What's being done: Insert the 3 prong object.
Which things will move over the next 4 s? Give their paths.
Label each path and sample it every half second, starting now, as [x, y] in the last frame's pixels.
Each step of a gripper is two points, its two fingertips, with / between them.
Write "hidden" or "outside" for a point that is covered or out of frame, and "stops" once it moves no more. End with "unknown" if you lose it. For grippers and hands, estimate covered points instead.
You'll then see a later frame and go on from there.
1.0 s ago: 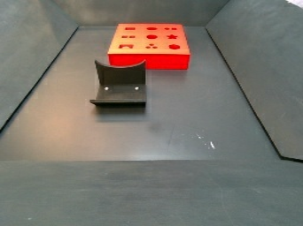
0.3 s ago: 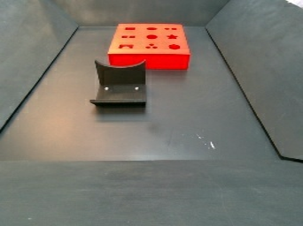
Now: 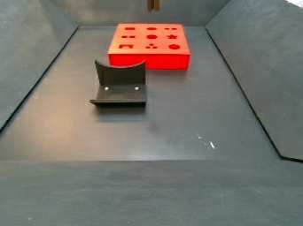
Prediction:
brown three-prong peg: [153, 2] [146, 10] [144, 18] [148, 18] [148, 23] [153, 25] [154, 28] [154, 32] [154, 42]
robot gripper: outside outside [135, 13]/[154, 13] [139, 14]/[158, 14] [139, 20]/[158, 20] [143, 22]/[162, 22] [145, 25]/[164, 25] [145, 29]/[163, 30] [146, 40]/[163, 42]

